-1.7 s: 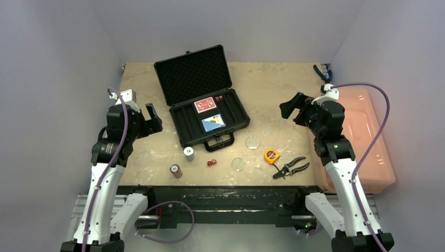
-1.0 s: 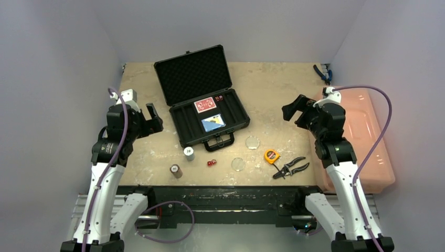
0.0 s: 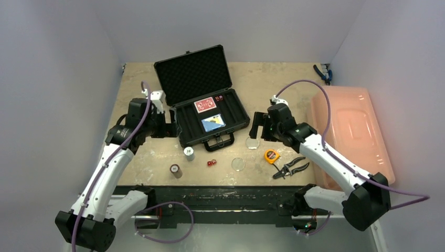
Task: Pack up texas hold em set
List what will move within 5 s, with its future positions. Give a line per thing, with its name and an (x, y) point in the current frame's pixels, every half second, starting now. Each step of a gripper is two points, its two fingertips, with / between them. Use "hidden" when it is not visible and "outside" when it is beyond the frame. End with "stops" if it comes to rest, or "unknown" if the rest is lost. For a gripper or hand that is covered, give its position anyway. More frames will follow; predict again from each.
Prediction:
blue poker chip stack: (189, 154) (189, 154) (189, 154) (189, 154) (189, 154) (189, 154) (189, 154) (189, 154) (193, 149) (201, 146) (207, 147)
robot's left gripper: (162, 129)/(181, 129) (173, 137)/(190, 141) (177, 143)/(192, 145) (183, 150)/(195, 151) (186, 153)/(195, 154) (186, 153)/(195, 154) (186, 153)/(194, 154) (186, 155)/(193, 156) (189, 149)/(196, 150) (197, 144)/(204, 146) (203, 144)/(210, 146)
robot's right gripper: (250, 133)/(269, 136) (244, 140)/(263, 142) (245, 135)/(265, 137) (247, 135)/(267, 137) (248, 135)/(267, 136) (248, 135)/(267, 136) (248, 135)/(267, 136) (248, 135)/(268, 136) (242, 137)/(260, 133) (232, 148)/(243, 135) (221, 162)/(228, 142)

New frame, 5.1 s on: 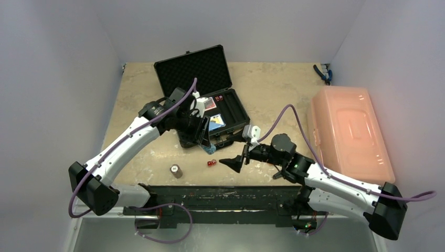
blue poker chip stack: (208, 148) (212, 147) (216, 146) (217, 146) (219, 145) (222, 144) (223, 135) (221, 121) (220, 113) (221, 109) (223, 107)
robot's left gripper: (204, 144)/(210, 146) (208, 145)/(214, 146) (212, 143)/(217, 145) (213, 143)/(218, 145) (215, 142)/(220, 144) (215, 139)/(226, 142) (205, 128)/(221, 133) (181, 129)/(200, 132) (173, 139)/(193, 142) (173, 144)/(192, 146) (169, 150)/(188, 152)
robot's right gripper: (219, 161)/(226, 140) (216, 161)/(222, 140) (217, 160)/(222, 140) (215, 158)/(220, 139) (215, 150)/(218, 141) (218, 149)/(222, 140) (221, 143)/(227, 136) (216, 130)/(223, 125) (218, 117)/(226, 114) (218, 114)/(225, 112) (221, 112)/(228, 111)

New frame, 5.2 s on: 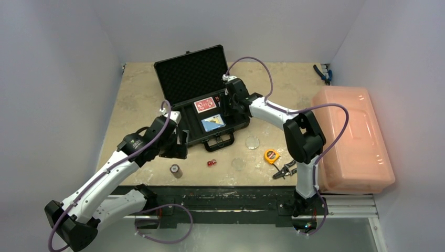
robot's right gripper: (221, 111)/(228, 110) (219, 108)/(227, 107) (220, 111)/(228, 110) (217, 108)/(230, 106) (227, 109)/(233, 108) (230, 113)/(232, 113) (228, 117)/(230, 117) (226, 113)/(227, 113) (224, 111)/(225, 111) stops

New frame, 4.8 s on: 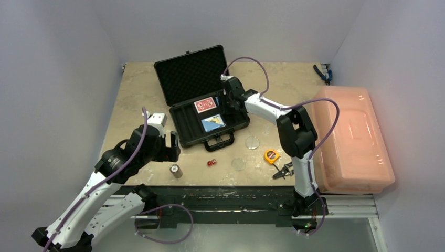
black poker case: (202, 98) (209, 105) (212, 108) (212, 108) (211, 107) (211, 106) (209, 103) (206, 97) stops
blue poker chip stack: (220, 102) (228, 108) (232, 112) (233, 113) (232, 112) (232, 112) (230, 108) (226, 102) stops
red card deck: (205, 104) (212, 112) (215, 115) (215, 116) (215, 114) (214, 113) (213, 110) (209, 103) stops
blue card deck: (213, 123) (220, 129) (224, 133) (225, 134) (224, 133) (224, 132) (221, 128) (216, 121) stops
robot's left gripper: (161, 148)/(180, 150) (161, 149)/(180, 150) (162, 150)/(181, 151) (166, 150)/(185, 151) (177, 145)/(192, 144) (188, 144)/(193, 143) (185, 137)/(188, 136) (181, 128)/(185, 127) (176, 122)/(191, 119) (167, 125)/(185, 122) (158, 151)/(178, 146)
robot's right gripper: (221, 112)/(229, 110) (227, 119)/(238, 117) (225, 114)/(238, 111) (231, 119)/(244, 117) (240, 124)/(248, 123) (242, 125)/(244, 124) (239, 121)/(240, 121) (233, 114)/(236, 114) (226, 115)/(238, 113) (225, 107)/(241, 105) (228, 108)/(246, 106)

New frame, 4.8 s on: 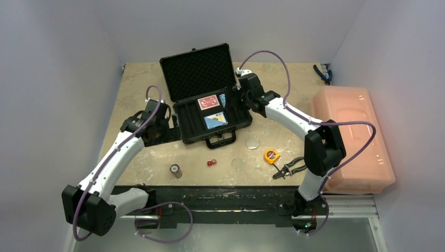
brown poker chip stack: (176, 171) (176, 171) (176, 171) (176, 171) (177, 169) (178, 168) (179, 163) (182, 156) (186, 148) (192, 146) (197, 145)
robot's left gripper: (160, 143)/(180, 139) (162, 163)/(180, 158) (167, 171)/(180, 167) (172, 172)/(180, 169) (173, 172)/(181, 170) (173, 172)/(181, 170) (176, 163)/(184, 162) (178, 156)/(186, 156) (182, 146)/(190, 147) (189, 144)/(196, 145) (194, 145)/(201, 145)
robot's right gripper: (226, 107)/(244, 104) (230, 111)/(248, 108) (230, 113)/(247, 111) (229, 114)/(246, 111) (228, 114)/(245, 111) (229, 116)/(246, 112) (228, 119)/(244, 113) (219, 133)/(231, 121) (213, 150)/(220, 133) (212, 158)/(216, 138) (208, 155)/(212, 135)

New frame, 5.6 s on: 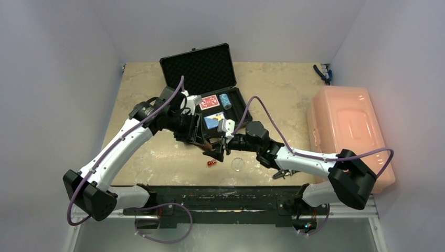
brown poker chip stack: (204, 144) (204, 144) (204, 144) (204, 145) (205, 140) (206, 134) (209, 127) (219, 115) (225, 115) (227, 115) (229, 115)
robot's left gripper: (198, 143)/(205, 144) (199, 143)/(205, 144) (199, 143)/(205, 144) (196, 141)/(209, 142) (189, 135)/(205, 137) (173, 128)/(192, 131) (160, 130)/(181, 133) stops
robot's right gripper: (203, 154)/(206, 136) (202, 154)/(204, 138) (201, 151)/(202, 142) (202, 152)/(204, 143) (206, 153)/(208, 145) (206, 141)/(211, 134) (206, 133)/(212, 128) (218, 120)/(225, 117) (224, 122)/(231, 119) (228, 117)/(235, 114) (228, 118)/(235, 115)

